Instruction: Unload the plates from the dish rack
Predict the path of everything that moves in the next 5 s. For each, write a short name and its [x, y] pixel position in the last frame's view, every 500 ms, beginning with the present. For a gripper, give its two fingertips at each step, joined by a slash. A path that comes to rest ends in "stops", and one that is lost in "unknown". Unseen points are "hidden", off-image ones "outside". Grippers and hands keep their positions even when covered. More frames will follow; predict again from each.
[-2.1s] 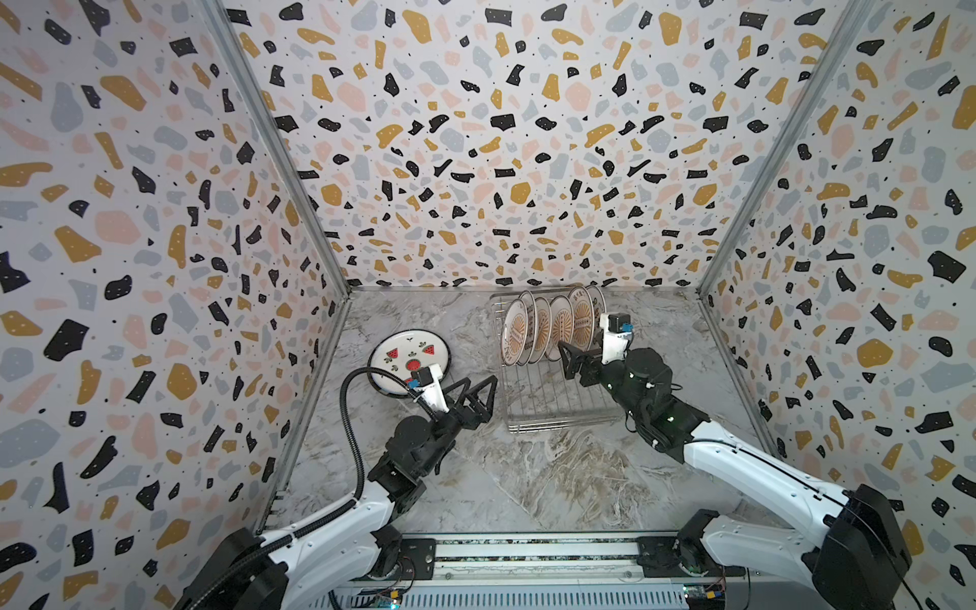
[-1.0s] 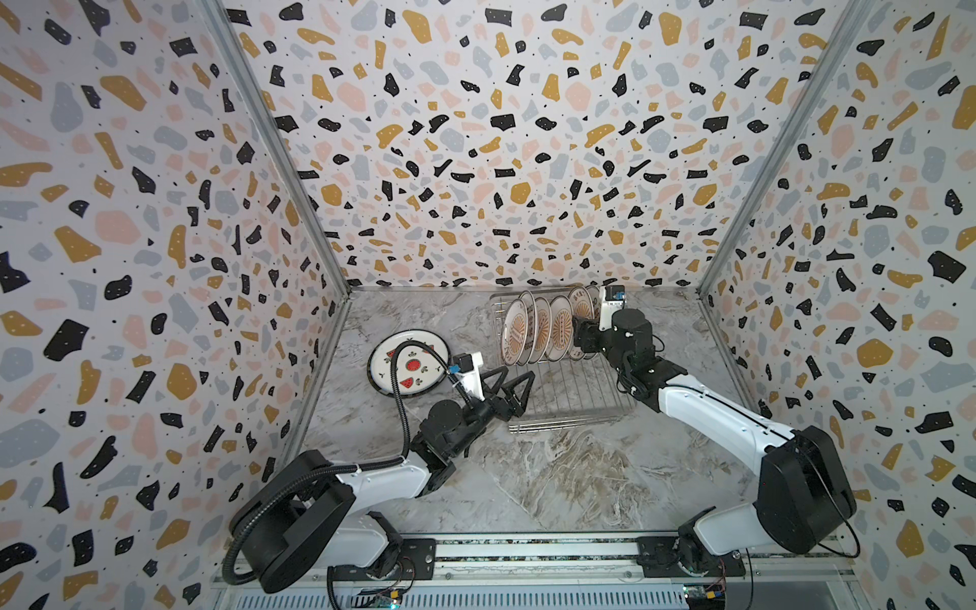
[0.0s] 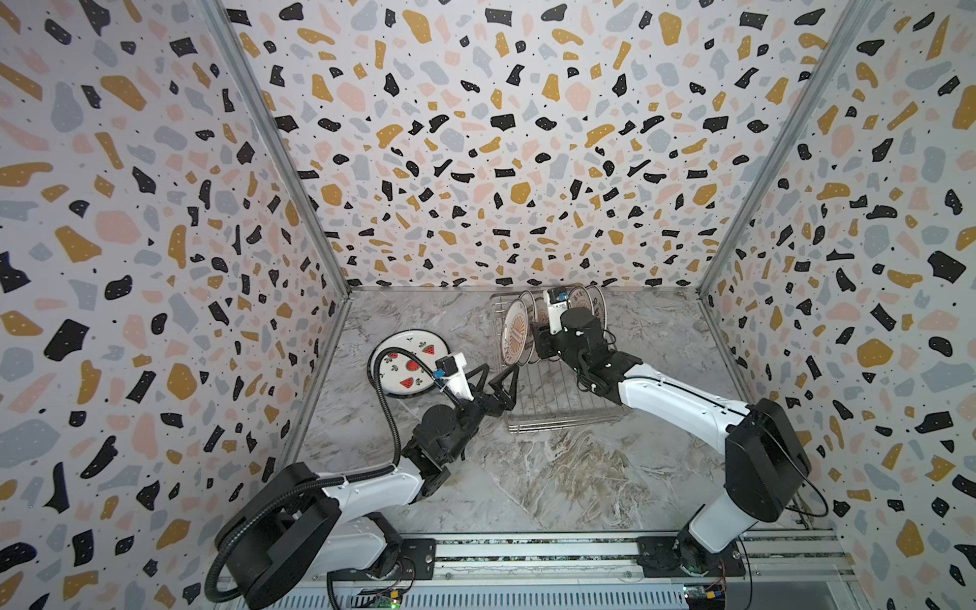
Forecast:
white plate with red characters: [526, 328] [526, 328] [526, 328] [526, 328] [526, 328] [523, 327] [524, 323] [531, 329] [547, 334] [556, 351] [565, 368]
robot's left gripper: [489, 365]/[517, 367] [488, 368]/[516, 372] [488, 372]/[516, 376] [482, 370]/[511, 373] [472, 373]/[502, 375] [469, 375]/[500, 376] [470, 375]/[500, 376] [472, 375]/[501, 377] [476, 377]/[504, 379] [483, 377]/[512, 379] [498, 385]/[522, 393]
robot's right gripper: [532, 324]/[550, 319] [529, 325]/[542, 321] [528, 325]/[537, 323] [528, 319]/[536, 317] [531, 320]/[538, 319] [531, 314]/[536, 313] [531, 312]/[535, 311] [550, 311]/[554, 310] [572, 313]/[575, 313] [592, 328]/[595, 328] [615, 347]/[618, 347]

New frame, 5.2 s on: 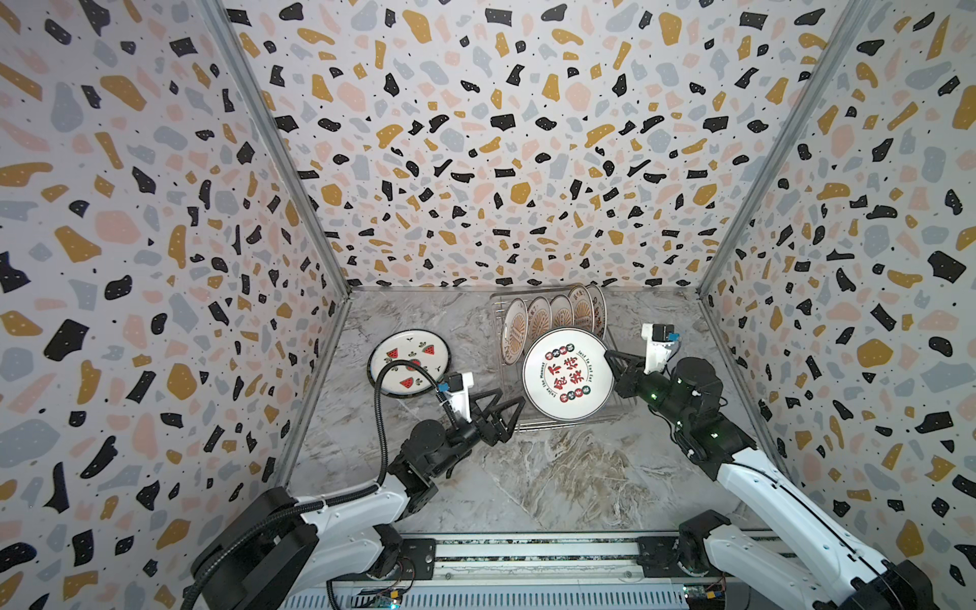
white plate with red characters: [567, 374] [551, 387] [545, 390] [541, 390] [533, 387] [499, 373] [456, 366] [446, 380] [448, 398] [449, 410] [452, 413]
robot's left gripper: [502, 391]/[524, 400] [501, 397]/[513, 399] [511, 403]/[516, 403] [508, 400]/[509, 399] [501, 395]/[503, 394] [469, 387]/[470, 387] [429, 384]/[430, 384] [420, 402]/[421, 401] [424, 419]/[425, 417] [425, 434]/[426, 433] [427, 433]/[428, 431]
robot's right gripper: [605, 354]/[608, 354] [584, 362]/[586, 362] [580, 365]/[582, 364] [574, 366]/[577, 365] [566, 368]/[580, 363] [562, 366]/[591, 354] [538, 376]/[568, 355] [505, 373]/[536, 348] [476, 386]/[505, 356] [473, 395]/[503, 364] [470, 403]/[499, 370]

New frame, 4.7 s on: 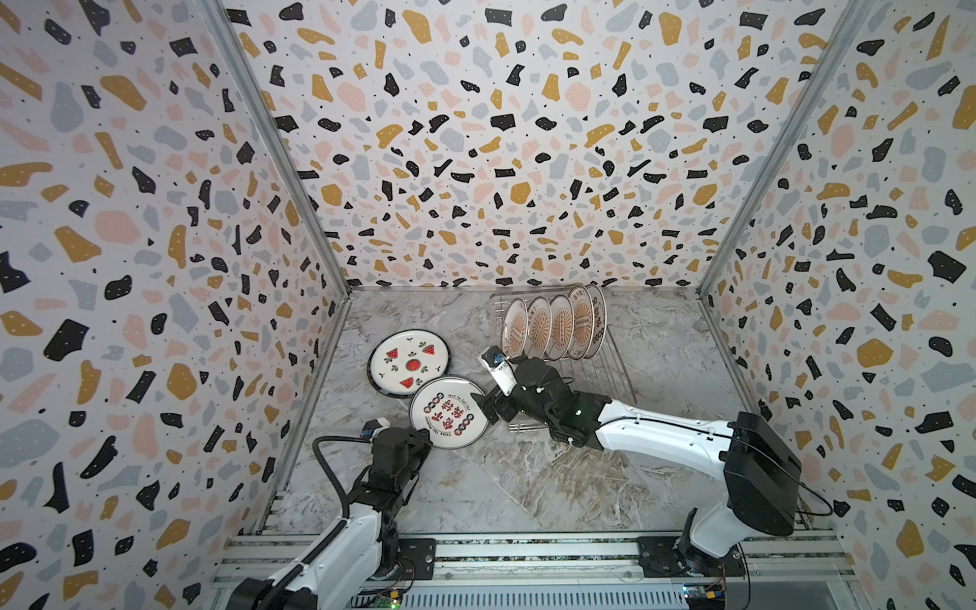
robot's left gripper: [425, 434]/[426, 432] [425, 435]/[429, 429] [422, 436]/[429, 423] [403, 438]/[419, 408] [430, 397]/[455, 388] [495, 371]/[525, 381] [516, 369]/[547, 380] [512, 368]/[544, 376] [509, 368]/[542, 375] [507, 368]/[540, 374] [492, 375]/[524, 377]
robot's right gripper: [472, 396]/[502, 365] [472, 402]/[502, 370] [473, 400]/[504, 369] [495, 383]/[529, 356] [557, 337]/[595, 325] [578, 317]/[609, 314] [580, 309]/[599, 308] [583, 311]/[596, 310] [585, 312]/[594, 312] [586, 309]/[591, 309] [595, 310]/[598, 310]

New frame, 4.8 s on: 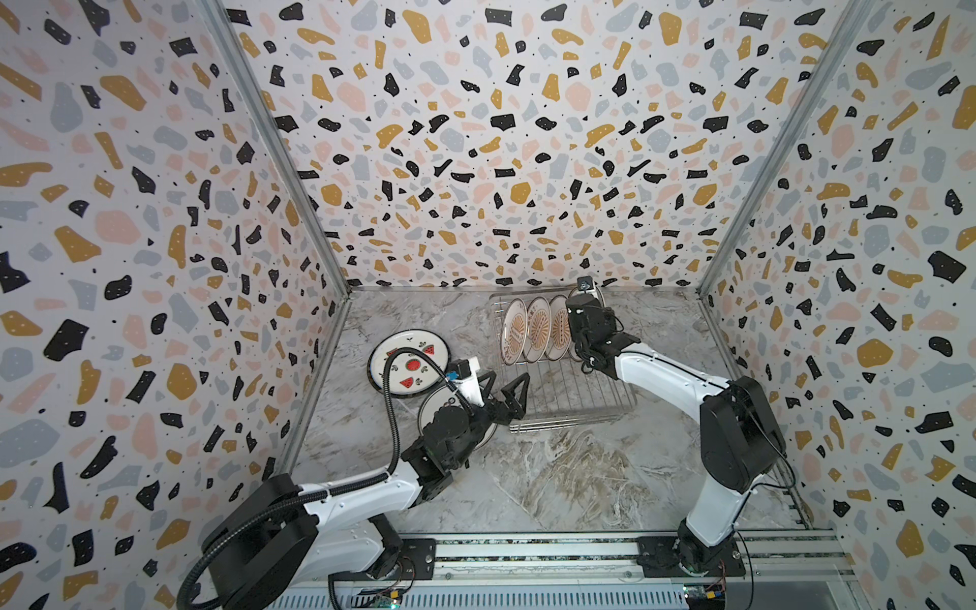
white plate with orange sunburst: [583, 322] [583, 317] [587, 303] [595, 311] [584, 325] [546, 363] [539, 369] [531, 375] [522, 379] [505, 375] [467, 364]
robot's left gripper: [496, 373]/[528, 376] [491, 374]/[523, 375] [490, 375]/[522, 376] [480, 378]/[511, 379] [483, 380]/[512, 385] [489, 392]/[512, 394] [495, 397]/[502, 397] [497, 396]/[498, 396] [495, 398]/[496, 397] [476, 396]/[477, 395] [443, 391]/[444, 391]
robot's right gripper: [593, 311]/[596, 311] [595, 309]/[598, 309] [607, 300]/[610, 300] [617, 314]/[620, 314] [616, 323]/[619, 323] [581, 350]/[583, 349] [565, 362]/[567, 361] [559, 361]/[561, 360] [550, 368]/[561, 360] [545, 374]/[567, 361] [533, 385]/[557, 366]

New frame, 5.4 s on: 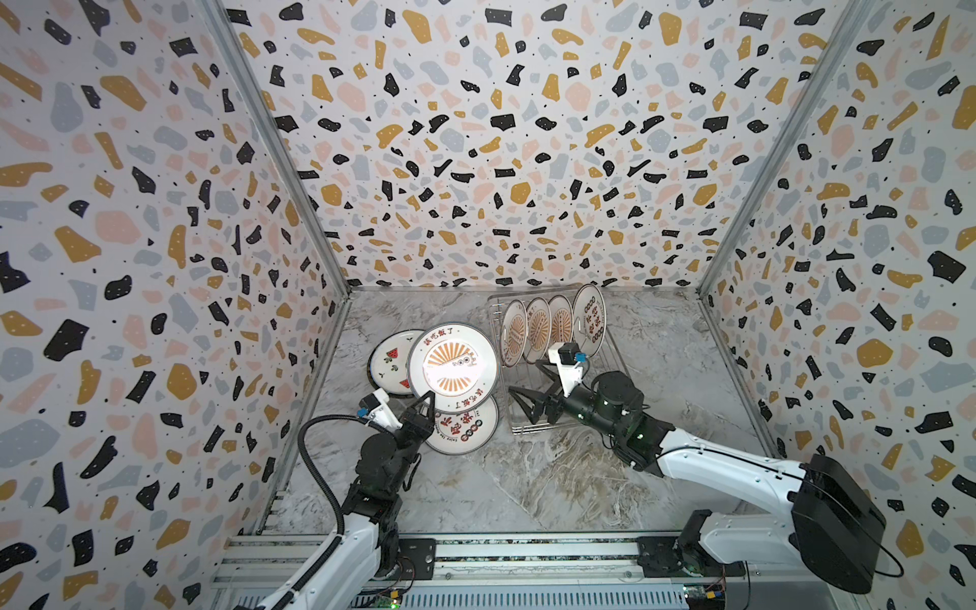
white plate with orange sunburst: [453, 368] [444, 380] [450, 401] [455, 409] stops
robot's left gripper: [432, 394]/[433, 393] [424, 407]/[425, 406] [430, 426]/[431, 424] [433, 433]/[434, 431] [433, 433]/[436, 429] [426, 432]/[433, 419] [418, 433]/[430, 412] [410, 432]/[428, 406] [427, 393]/[449, 385] [481, 365]/[508, 370] [510, 359]/[538, 363]
robot's right gripper: [511, 387]/[537, 363] [483, 382]/[512, 358] [469, 382]/[498, 358] [468, 387]/[497, 362] [467, 390]/[496, 365] [467, 390]/[496, 365] [468, 388]/[497, 364] [478, 388]/[508, 365] [553, 334]/[586, 325] [573, 317]/[611, 314] [591, 308]/[611, 309]

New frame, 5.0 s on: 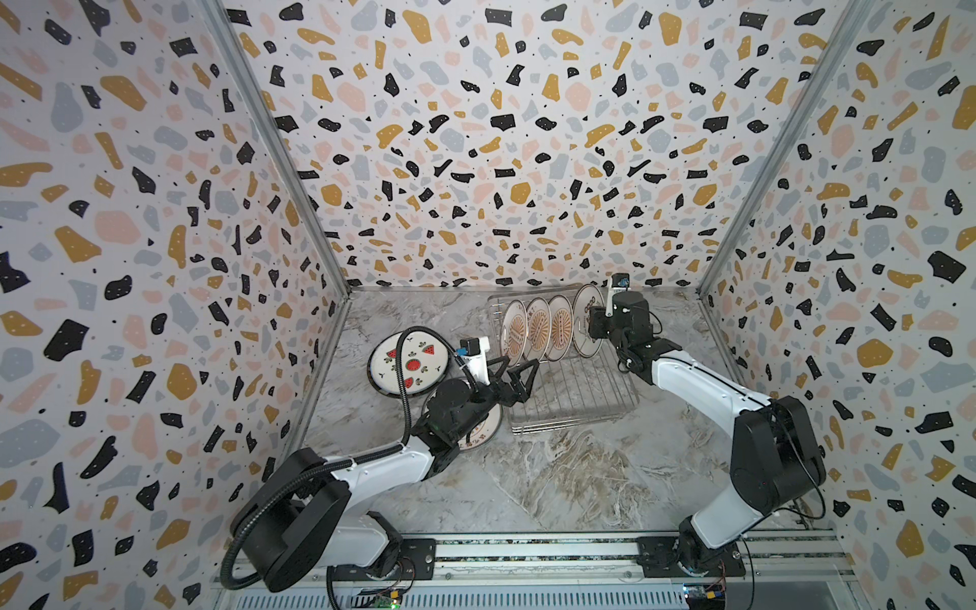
white plate with red characters: [590, 320] [590, 320] [590, 320] [590, 319] [590, 313] [596, 315] [606, 319] [573, 333] [525, 370] [518, 380] [517, 383]
robot's left gripper: [510, 358]/[538, 363] [509, 357]/[537, 361] [500, 356]/[530, 359] [496, 362]/[526, 365] [486, 367]/[515, 369] [481, 366]/[511, 367] [478, 369]/[507, 371] [480, 380]/[507, 385] [475, 386]/[495, 390] [485, 390]/[490, 391] [490, 392]/[491, 392]
robot's right gripper: [591, 309]/[611, 309] [595, 311]/[608, 311] [601, 313]/[607, 312] [604, 314]/[607, 314] [607, 309]/[610, 309] [613, 310]/[617, 310] [631, 324]/[634, 324] [606, 336]/[609, 336] [559, 361]/[561, 360] [554, 369]/[555, 368] [552, 372]/[554, 371]

